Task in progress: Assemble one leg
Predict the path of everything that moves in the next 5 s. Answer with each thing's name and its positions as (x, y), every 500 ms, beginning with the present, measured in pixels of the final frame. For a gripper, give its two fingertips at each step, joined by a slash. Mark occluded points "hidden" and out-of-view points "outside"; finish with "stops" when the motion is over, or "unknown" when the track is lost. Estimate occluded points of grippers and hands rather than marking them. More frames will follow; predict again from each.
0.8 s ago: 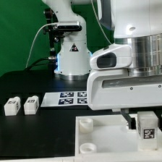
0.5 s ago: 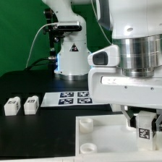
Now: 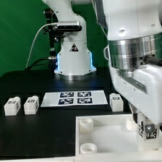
gripper: (139, 123)/(147, 129) (144, 121)/(143, 129) (144, 120)/(147, 132) (140, 119)/(160, 131) (136, 124)/outside (132, 130)/outside (139, 130)/(155, 132) (137, 128)/(146, 134) (142, 126)/(142, 134) (143, 125)/(141, 135) (153, 115)/(152, 130)

